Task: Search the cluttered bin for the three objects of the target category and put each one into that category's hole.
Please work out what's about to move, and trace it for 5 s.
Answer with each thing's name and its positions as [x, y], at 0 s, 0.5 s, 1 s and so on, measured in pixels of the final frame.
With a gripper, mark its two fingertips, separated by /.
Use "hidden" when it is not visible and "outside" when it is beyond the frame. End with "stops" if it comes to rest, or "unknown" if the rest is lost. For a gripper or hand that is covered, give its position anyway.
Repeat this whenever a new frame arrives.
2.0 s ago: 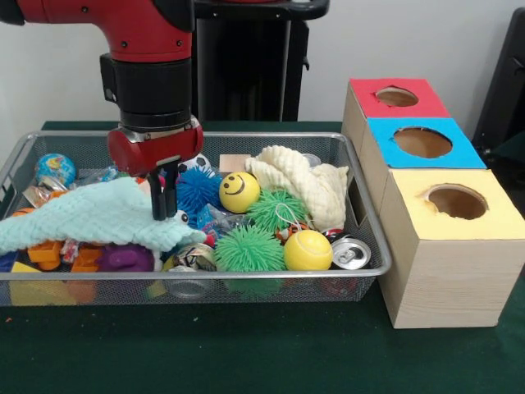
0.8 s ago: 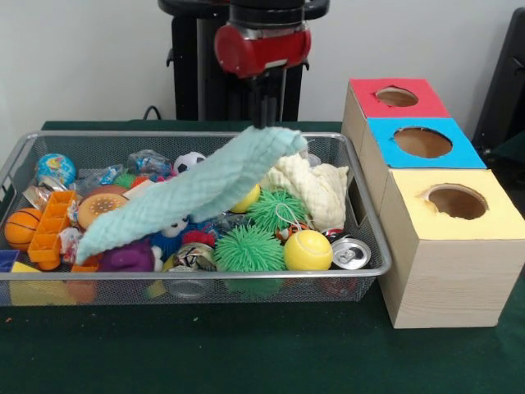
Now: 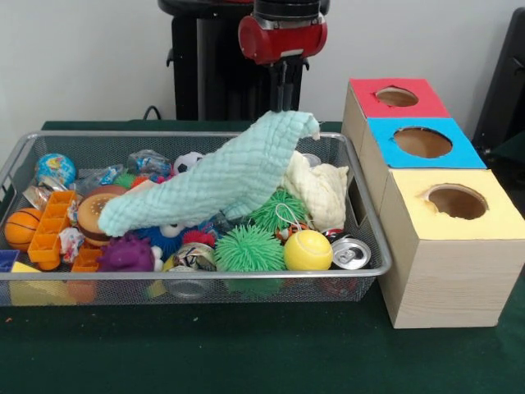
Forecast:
mint green cloth: [216, 177] [213, 175] [211, 174] [210, 173] [210, 173] [205, 189] stops
gripper: [280, 110]/[280, 110] [272, 110]/[272, 110] [267, 109]/[267, 109] [264, 108]/[264, 108] [264, 108]/[262, 108] [276, 107]/[251, 112] [266, 119]/[240, 124] [193, 159]/[162, 164] [158, 185]/[125, 191] [152, 201]/[119, 207] [124, 211]/[90, 217]

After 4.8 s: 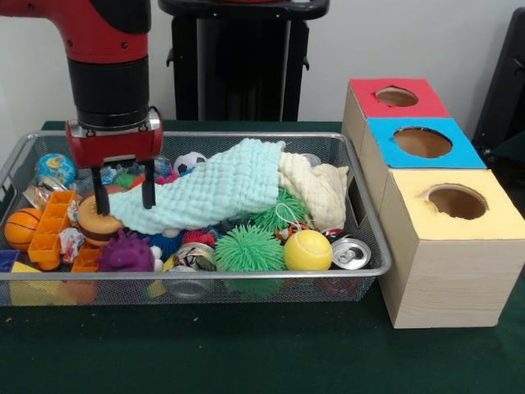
mint green cloth: [205, 189] [205, 189] [205, 189] [205, 189] [205, 189] [209, 188] [215, 187] [217, 186] [218, 186] [219, 186] [223, 184]
orange building block: [89, 256] [89, 256] [89, 256] [89, 256] [90, 256] [100, 256] [113, 255] [117, 254] [117, 254] [112, 254] [112, 253]
orange building block: [52, 229] [52, 229] [52, 229] [49, 234] [52, 237] [63, 240] [75, 240] [80, 239] [77, 237] [66, 235] [65, 235]
crumpled polka-dot paper: [73, 232] [73, 232] [73, 232] [72, 236] [73, 240] [82, 241] [94, 240] [99, 238] [99, 235] stops
toy hamburger: [103, 218] [103, 218] [103, 218] [107, 217] [109, 217] [119, 217] [132, 216] [137, 216] [140, 215] [145, 210] [147, 203]
purple spiky toy: [129, 259] [129, 259] [129, 259] [129, 259] [129, 259] [137, 257] [147, 255] [152, 254] [152, 255] [148, 255] [147, 256]
crushed silver can: [191, 270] [191, 270] [191, 270] [191, 270] [191, 270] [194, 269] [199, 267] stops
gripper: [138, 209]/[104, 215] [98, 217]/[63, 222] [73, 225]/[38, 229] [66, 238]/[32, 242] [63, 252]/[30, 256] [76, 254]/[43, 258] [95, 254]/[65, 257] [96, 252]/[66, 255] [99, 248]/[70, 251] [109, 224]/[79, 227] [122, 209]/[91, 212]

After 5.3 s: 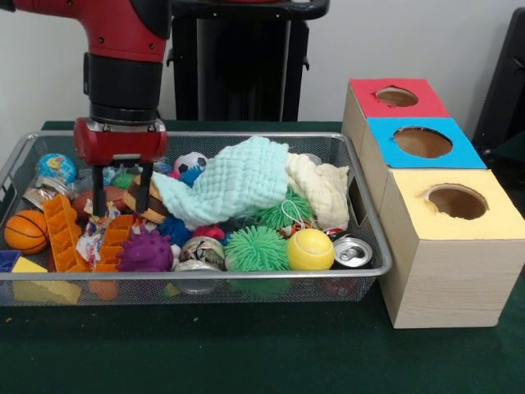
mint green cloth: [226, 183] [225, 184] [222, 184] [221, 184] [221, 183] [221, 183] [221, 183] [218, 184] [216, 185] stops
orange building block: [112, 252] [108, 253] [106, 251] [105, 252] [106, 251] [106, 251] [106, 251] [106, 251] [105, 252] stops
orange building block: [65, 235] [61, 234] [58, 233] [58, 233] [57, 232] [57, 232] [57, 232] [57, 232] [53, 231] stops
crumpled polka-dot paper: [96, 233] [86, 235] [82, 233] [81, 234] [80, 233] [80, 233] [80, 233] [80, 234] [79, 235] stops
toy hamburger: [148, 199] [123, 205] [113, 204] [111, 204] stops
gripper: [133, 213]/[102, 216] [142, 221]/[113, 226] [130, 222]/[101, 227] [125, 222]/[95, 227] [136, 209]/[107, 215] [140, 207]/[110, 213] [130, 211]/[100, 217] [118, 223]/[87, 229] [106, 228]/[75, 234] [103, 236]/[72, 242] [96, 244]/[82, 247]

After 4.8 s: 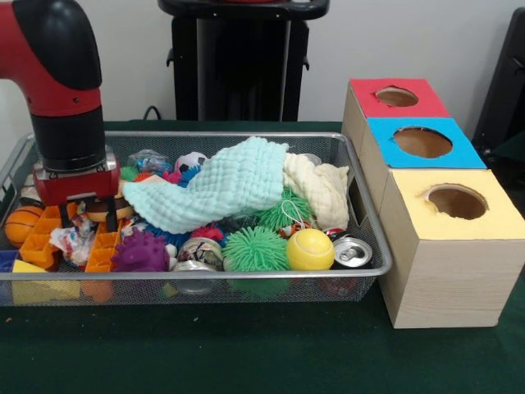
mint green cloth: [215, 185] [212, 186] [212, 186] [216, 186] [221, 185] [227, 183] [235, 178] [235, 175] [230, 175] stops
orange building block: [103, 253] [98, 254] [99, 253] [121, 248] [132, 242] [145, 231] [169, 213] [219, 196] [263, 187] [282, 183] [279, 182]
orange building block: [48, 232] [54, 234] [54, 233] [66, 235] [73, 238] [77, 241] stops
crumpled polka-dot paper: [75, 239] [76, 237] [77, 236] [94, 226] [103, 218] [116, 205] [139, 183] [180, 166] [218, 158] [237, 155] [234, 154]
crumpled polka-dot paper: [127, 234] [123, 233] [123, 233] [127, 235] [125, 237] [119, 230] [120, 231] [127, 245] stops
toy hamburger: [110, 202] [108, 200] [108, 200] [104, 212] stops
purple spiky toy: [143, 256] [140, 257] [140, 257] [155, 253] [166, 249] [176, 245] [189, 240] [206, 231] [211, 223] stops
small orange basketball: [26, 227] [25, 228] [25, 228] [26, 236] stops
crushed silver can: [199, 265] [197, 266] [197, 266] [201, 265] [206, 265] [210, 266] [210, 270] [201, 272] [195, 271] stops
gripper: [104, 240]/[74, 247] [88, 245]/[87, 245] [88, 244]/[87, 244] [113, 232]/[112, 232] [126, 223]/[126, 224] [131, 212]/[130, 212] [154, 191]/[153, 191] [204, 174]/[204, 175] [242, 167]/[241, 167] [259, 164]/[258, 165] [254, 163]/[253, 163]

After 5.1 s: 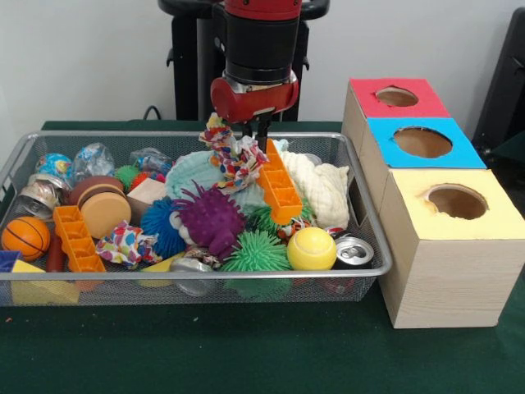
orange building block: [278, 181] [272, 176] [275, 173] [285, 175] [307, 179] [319, 185] [333, 188] [347, 187] [345, 184] [343, 183] [330, 187]
crumpled polka-dot paper: [233, 154] [229, 149] [234, 148] [247, 149] [273, 153] [285, 157] [299, 159] [310, 159] [312, 164] [309, 164] [275, 166]
gripper: [252, 162]/[252, 162] [247, 157]/[247, 158] [251, 155]/[250, 155] [258, 155]/[258, 156] [291, 160]/[291, 160] [293, 165]/[293, 166] [311, 168]/[311, 168] [322, 167]/[321, 168] [332, 163]/[316, 171] [329, 162]/[313, 170] [307, 168]/[288, 175]

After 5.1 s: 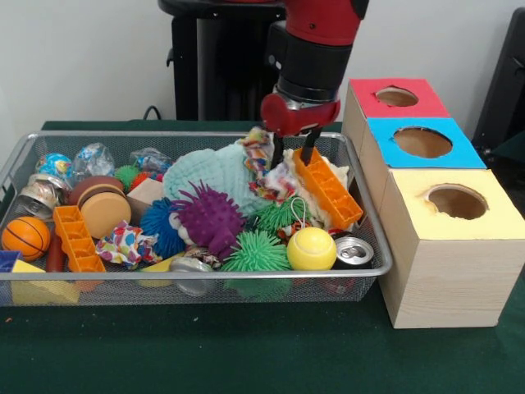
orange building block: [327, 188] [322, 199] [325, 200] [326, 202] [325, 204] [324, 207] [323, 208] [323, 207] [317, 211] stops
crumpled polka-dot paper: [267, 167] [258, 190] [262, 195] [263, 197] [258, 202] [253, 207] [250, 211] [259, 193] [301, 146] [316, 126] [309, 124]
gripper: [299, 170]/[279, 177] [277, 185]/[254, 191] [287, 189]/[264, 196] [289, 193]/[266, 200] [281, 200]/[256, 208] [266, 215]/[242, 222] [264, 222]/[264, 222] [268, 212]/[268, 212] [327, 154]/[327, 154] [335, 137]/[335, 137] [333, 133]/[333, 133]

